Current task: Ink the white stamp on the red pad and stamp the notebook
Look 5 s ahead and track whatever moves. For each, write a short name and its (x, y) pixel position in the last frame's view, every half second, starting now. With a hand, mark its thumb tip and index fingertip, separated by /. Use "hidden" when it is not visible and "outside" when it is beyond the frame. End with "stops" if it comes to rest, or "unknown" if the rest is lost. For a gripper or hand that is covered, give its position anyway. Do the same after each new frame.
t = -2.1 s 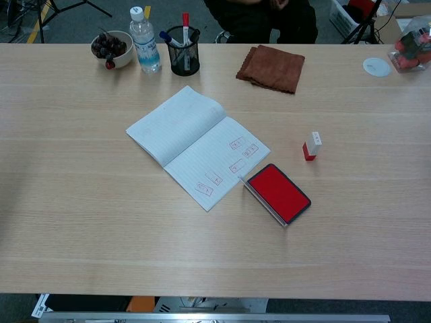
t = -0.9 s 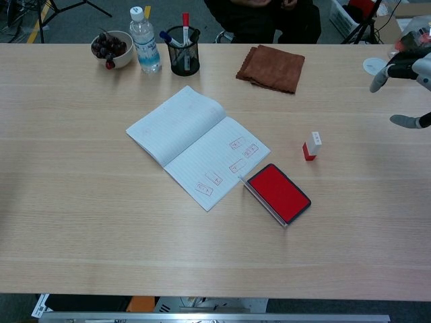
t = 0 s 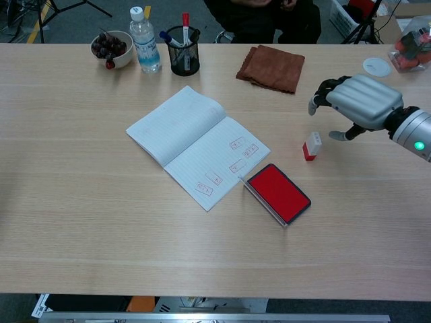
white stamp with red base: (312, 146) (312, 146) (314, 147) (321, 150) (321, 150) (322, 150) (321, 150) (322, 146) (314, 144) (297, 156) (279, 174)
right robot hand: (330, 135)/(312, 113) (323, 148)/(304, 130) (324, 155)/(305, 136) (328, 155)/(314, 141) (330, 152)/(319, 139) (329, 151)/(322, 142) (327, 150)/(321, 143) (327, 147)/(321, 140) (319, 145)/(312, 138) (302, 157)/(295, 151) (284, 176)/(276, 170)

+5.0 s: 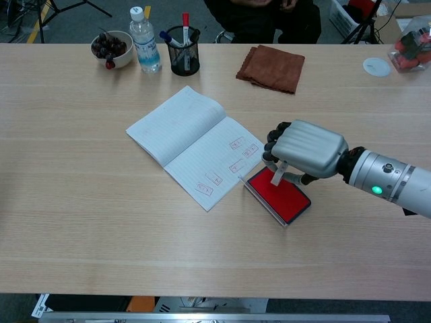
white stamp with red base: (279, 174) (273, 180) (273, 181) (273, 172) (252, 151) (230, 148) (223, 151) (222, 153) (222, 152) (229, 139) (258, 127)
right robot hand: (284, 176)/(276, 170) (277, 180)/(269, 175) (277, 182)/(269, 176) (277, 174)/(269, 168) (256, 151)/(249, 145) (235, 148)/(227, 142) (227, 151)/(218, 145) (226, 154)/(217, 148) (226, 153)/(217, 147) (233, 139)/(225, 134) (261, 128)/(254, 123)

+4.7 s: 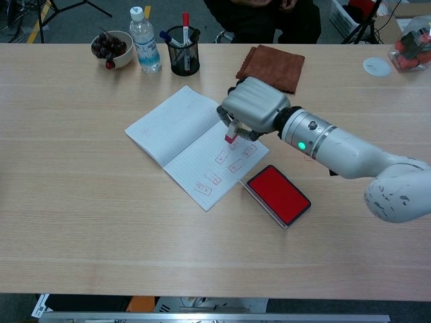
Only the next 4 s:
white stamp with red base: (234, 131) (274, 125) (290, 130) (289, 136) stops
right robot hand: (238, 131)/(230, 125) (277, 127)/(270, 121) (293, 132)/(286, 126) (293, 138)/(285, 131) (293, 139)/(285, 132) (296, 137)/(285, 127) (324, 111)/(311, 94) outside outside

